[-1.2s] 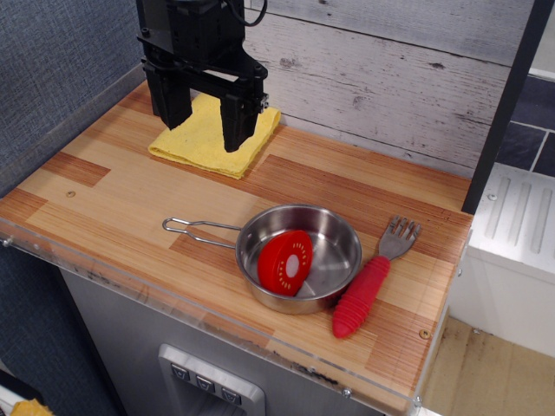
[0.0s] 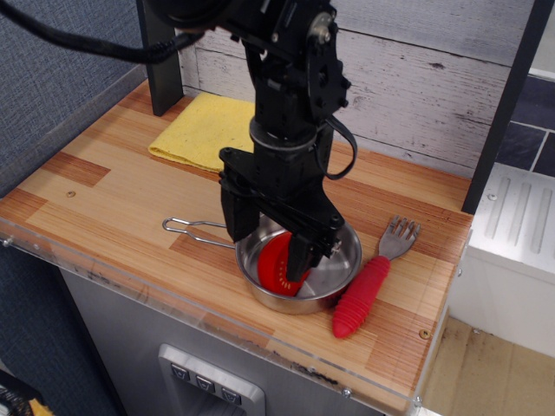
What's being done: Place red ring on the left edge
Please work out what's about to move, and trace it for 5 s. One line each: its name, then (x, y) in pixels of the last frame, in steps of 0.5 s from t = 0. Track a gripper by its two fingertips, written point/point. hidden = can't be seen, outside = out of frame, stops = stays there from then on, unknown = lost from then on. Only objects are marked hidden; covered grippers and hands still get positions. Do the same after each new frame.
red toy tomato half: (285, 263) (286, 263) (294, 266) (310, 262) (271, 157) (168, 129) (127, 133) (105, 144) (96, 154) (89, 163) (87, 167)
black robot gripper: (240, 238)/(296, 278) (252, 248)/(307, 286) (266, 257)/(307, 286) (279, 250)/(310, 270) (239, 142)/(268, 162) (140, 120)/(165, 132) (101, 126)/(123, 136) (80, 137)/(100, 147) (69, 141)/(94, 153) (54, 114)/(91, 133) (71, 64)/(126, 83)

